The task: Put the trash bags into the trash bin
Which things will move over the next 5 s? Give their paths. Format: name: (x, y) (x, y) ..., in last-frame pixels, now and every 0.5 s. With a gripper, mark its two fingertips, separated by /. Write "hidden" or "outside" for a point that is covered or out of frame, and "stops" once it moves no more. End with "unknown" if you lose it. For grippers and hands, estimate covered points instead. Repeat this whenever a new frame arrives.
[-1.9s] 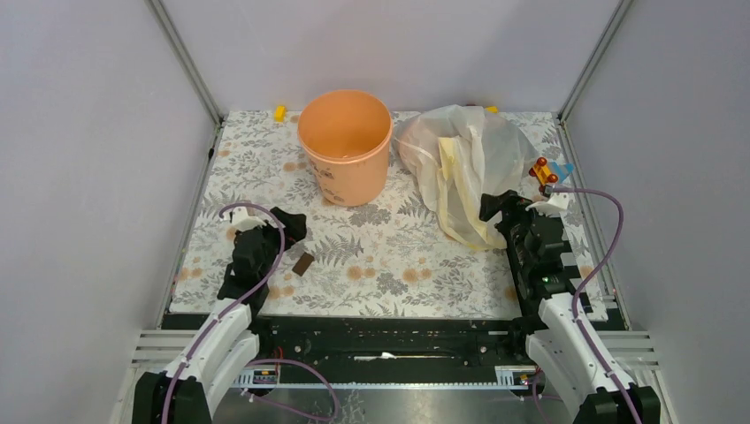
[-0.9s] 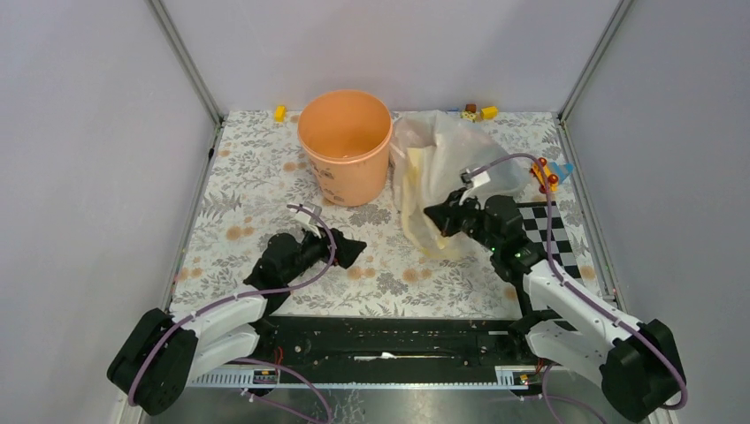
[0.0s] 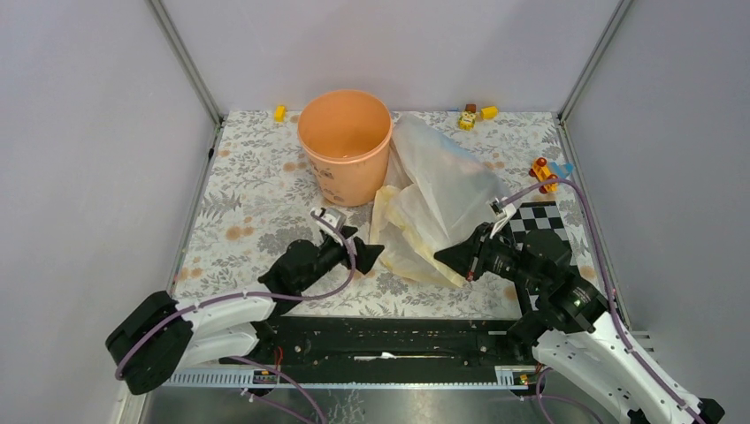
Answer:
clear bag with yellow rim: (435, 203) (436, 203) (440, 204) (441, 200) (444, 199) (442, 193) (441, 192) (440, 197) (446, 190) (456, 184) (462, 180)
pink trash bag: (413, 162) (413, 162) (414, 163) (421, 174) (427, 182) (425, 181) (423, 180) (423, 182) (435, 177) (443, 171) (443, 166)
robot's left gripper: (358, 228)/(383, 244) (369, 210)/(399, 228) (393, 196)/(393, 196) (396, 201)/(396, 201) (410, 211)/(410, 211) (421, 194)/(421, 194) (413, 177)/(413, 177) (395, 176)/(395, 176) (400, 167)/(400, 167) (408, 138)/(408, 138) (405, 132)/(405, 132)
robot's right gripper: (434, 253)/(434, 253) (435, 252)/(435, 252) (452, 240)/(452, 240) (474, 215)/(474, 215) (468, 202)/(495, 200) (464, 183)/(497, 174) (432, 209)/(435, 205) (445, 192)/(445, 192) (484, 162)/(488, 162) (426, 189)/(434, 186) (420, 190)/(420, 190)

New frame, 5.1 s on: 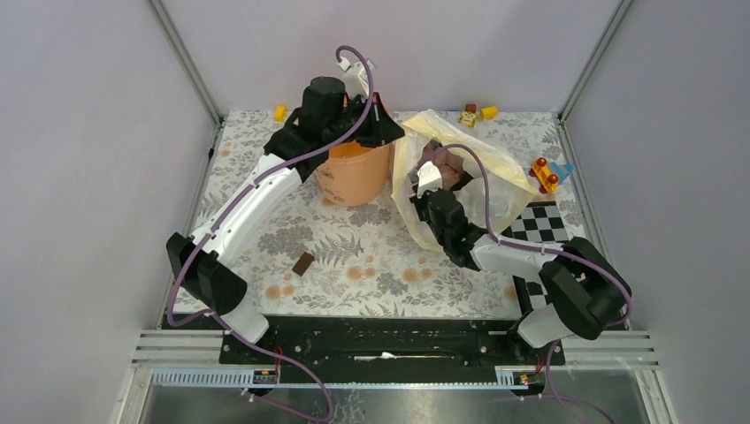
clear bag with yellow rim: (462, 179) (456, 175) (462, 177) (466, 178) (466, 172) (469, 171) (473, 168) (473, 162) (472, 161) (455, 171) (453, 182)
robot's left gripper: (404, 131)/(404, 131) (400, 147)/(400, 147) (404, 152)/(404, 152) (400, 154)/(404, 154) (403, 177)/(429, 192) (427, 172)/(453, 189) (440, 161)/(440, 161) (427, 152)/(427, 152) (418, 145)/(418, 145) (421, 151)/(421, 151) (423, 164)/(423, 164)
robot's right gripper: (421, 190)/(421, 190) (439, 166)/(444, 166) (459, 167)/(476, 170) (464, 181)/(484, 185) (452, 155)/(471, 158) (448, 155)/(467, 157) (450, 153)/(467, 154) (457, 149)/(477, 150) (470, 151)/(470, 151) (450, 144)/(450, 144) (440, 160)/(440, 160)

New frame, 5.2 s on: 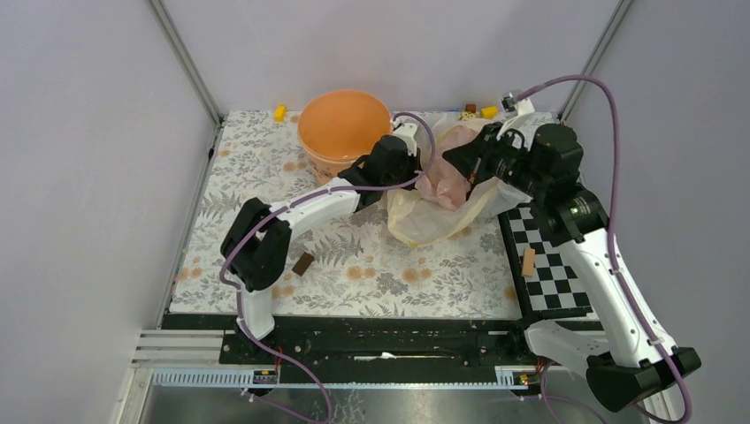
clear bag with yellow rim: (455, 186) (455, 192) (455, 198) (453, 212) (451, 218) (455, 217) (456, 186) (457, 159) stops
pink trash bag: (449, 169) (456, 181) (436, 187) (387, 230) (362, 263) (363, 266) (370, 266) (377, 266) (383, 261) (379, 252) (379, 255)
robot's left gripper: (424, 175)/(424, 175) (427, 184)/(427, 184) (395, 162)/(424, 167) (329, 189)/(359, 193) (331, 223)/(362, 222) (322, 243)/(353, 238) (330, 253)/(360, 248) (356, 248)/(363, 247) (363, 236)/(363, 236) (355, 230)/(355, 230) (350, 232)/(350, 232)
robot's right gripper: (445, 153)/(445, 153) (484, 143)/(484, 143) (451, 146)/(451, 146) (369, 184)/(376, 179) (415, 167)/(451, 162) (446, 192)/(480, 193) (447, 172)/(475, 177) (451, 144)/(480, 150) (424, 204)/(452, 197) (400, 267)/(420, 257) (418, 281)/(418, 281)

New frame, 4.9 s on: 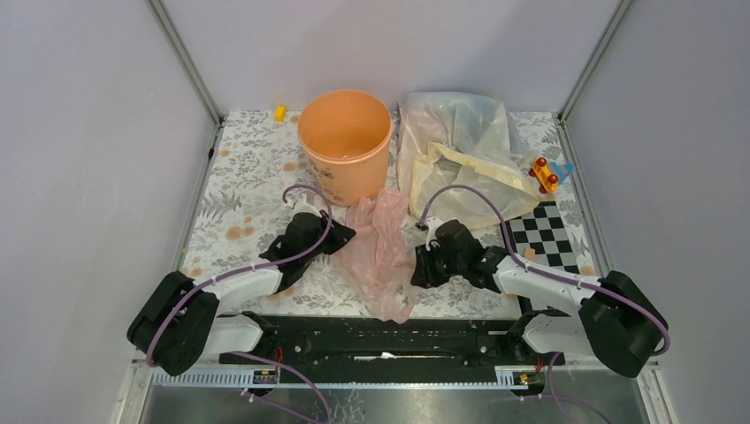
pink trash bag: (380, 254) (378, 259) (382, 266) (386, 276) (388, 275) (389, 276) (389, 278) (389, 279) (389, 276) (400, 264) (400, 264)
robot's left gripper: (354, 230)/(354, 230) (333, 251)/(333, 251) (337, 260)/(337, 260) (347, 268)/(347, 268) (348, 270)/(348, 270) (346, 263)/(346, 263) (340, 256)/(356, 254) (350, 221)/(374, 224) (365, 224)/(365, 224) (336, 226)/(336, 226) (338, 231)/(338, 231)
robot's right gripper: (411, 281)/(415, 280) (446, 272)/(446, 272) (433, 252)/(458, 250) (384, 231)/(404, 224) (392, 222)/(392, 222) (461, 216)/(461, 216) (433, 216)/(457, 217) (423, 225)/(442, 227) (418, 237)/(421, 237) (442, 214)/(447, 215) (423, 240)/(443, 241)

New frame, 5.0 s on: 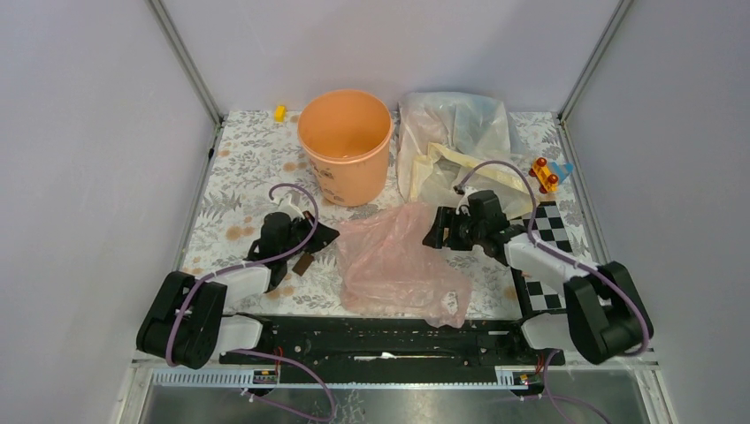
pink trash bag: (400, 264) (410, 254) (411, 251) (402, 254) (400, 255) (400, 249) (398, 241) (399, 238) (399, 234) (393, 235) (395, 239)
robot's left gripper: (338, 231)/(338, 231) (323, 227)/(323, 227) (325, 228)/(342, 222) (330, 246)/(357, 245) (305, 251)/(331, 242) (305, 251)/(329, 243) (325, 244)/(344, 244) (339, 241)/(352, 250) (337, 239)/(344, 245) (354, 238)/(371, 249) (369, 228)/(378, 232)
robot's right gripper: (423, 241)/(442, 242) (455, 229)/(455, 229) (448, 232)/(452, 232) (423, 229)/(451, 226) (367, 293)/(384, 265) (376, 276)/(376, 276) (389, 222)/(389, 222) (394, 223)/(394, 223) (395, 208)/(395, 208) (391, 208)/(391, 208) (386, 213)/(388, 214)

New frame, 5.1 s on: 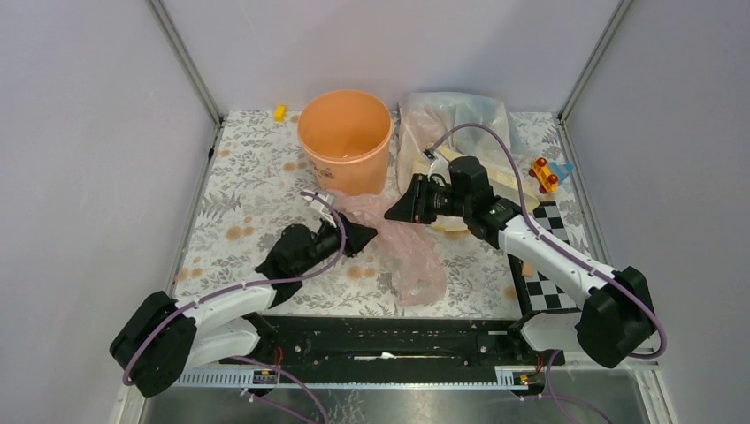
pink trash bag: (396, 240) (385, 246) (375, 260) (385, 258) (406, 244) (412, 213) (384, 151) (343, 120) (353, 129) (351, 142) (348, 151)
robot's left gripper: (376, 228)/(377, 229) (356, 244)/(356, 244) (343, 294)/(343, 294) (343, 302)/(343, 302) (344, 296)/(344, 296) (340, 281)/(340, 281) (321, 208)/(321, 208) (294, 174)/(294, 174) (310, 170)/(310, 170) (298, 159)/(298, 159) (291, 151)/(291, 151)
robot's right gripper: (385, 215)/(389, 215) (403, 209)/(428, 208) (393, 228)/(419, 228) (405, 230)/(405, 230) (468, 192)/(468, 192) (480, 178)/(480, 178) (449, 99)/(449, 99) (390, 77)/(391, 77) (386, 79)/(415, 76) (357, 82)/(357, 82) (351, 141)/(351, 141)

